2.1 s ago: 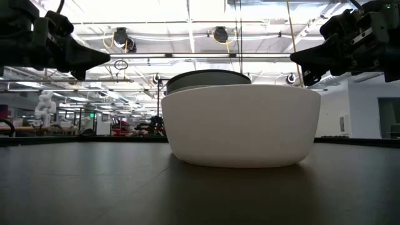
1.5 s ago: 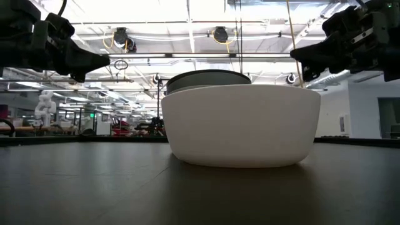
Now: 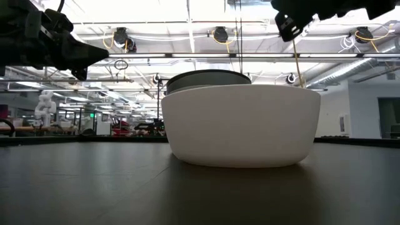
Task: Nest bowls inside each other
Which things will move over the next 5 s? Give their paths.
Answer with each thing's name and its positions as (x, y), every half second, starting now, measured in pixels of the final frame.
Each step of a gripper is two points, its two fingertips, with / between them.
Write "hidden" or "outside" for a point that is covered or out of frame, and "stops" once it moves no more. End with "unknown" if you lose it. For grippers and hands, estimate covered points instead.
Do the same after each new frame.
white bowl: (241, 125) (241, 125) (241, 125) (241, 125) (243, 125) (246, 126) (257, 126) (301, 102) (311, 58) (296, 11) (317, 16)
right gripper: (271, 2)/(273, 5) (274, 39)/(274, 40) (277, 77)/(276, 75) (284, 104)/(280, 104) (290, 115)/(283, 115) (296, 124)/(286, 124) (289, 120)/(286, 120) (306, 113)/(302, 114) (305, 79)/(301, 80) (295, 32)/(292, 33) (304, 33)/(302, 35)

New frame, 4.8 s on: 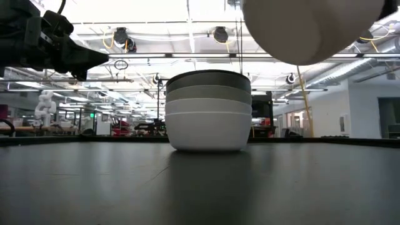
white bowl: (313, 7) (323, 29) (336, 26) (341, 31) (340, 30) (327, 26) (290, 17) (247, 7) (222, 16) (203, 32) (208, 41)
right gripper: (303, 28)/(301, 29) (306, 41)/(303, 43) (314, 38)/(312, 39) (320, 42)/(317, 43) (318, 40)/(315, 41) (305, 35)/(303, 36) (272, 26)/(270, 27) (236, 17)/(234, 18) (215, 26)/(214, 27) (201, 42)/(200, 43) (207, 52)/(206, 53)

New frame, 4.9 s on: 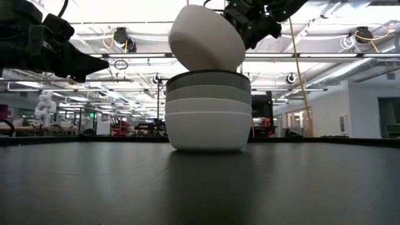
white bowl: (207, 40) (212, 43) (221, 62) (239, 77) (249, 74) (249, 73) (246, 79) (240, 79) stops
stack of grey-shaded bowls: (208, 111) (208, 111) (214, 111) (238, 111) (248, 111) (248, 111) (246, 108) (240, 108) stops
right gripper: (206, 51)/(205, 52) (211, 54)/(210, 55) (224, 72)/(222, 73) (243, 84)/(241, 85) (251, 83)/(249, 83) (252, 81)/(250, 82) (247, 87)/(245, 88) (242, 85)/(240, 86) (241, 81)/(239, 83) (239, 70)/(238, 72) (264, 42)/(263, 45)

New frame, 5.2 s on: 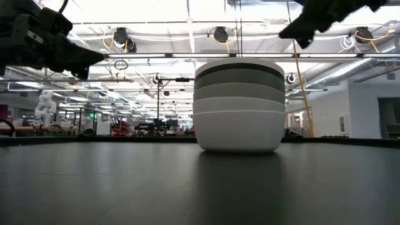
left gripper: (104, 56)/(103, 59) (101, 54)/(100, 57) (101, 46)/(100, 49) (101, 41)/(101, 44) (103, 53)/(102, 56) (104, 59)/(103, 63) stops
right gripper: (279, 34)/(280, 36) (292, 48)/(294, 51) (292, 53)/(293, 56) (292, 57)/(293, 60) (294, 67)/(295, 71) (294, 61)/(295, 64) stops

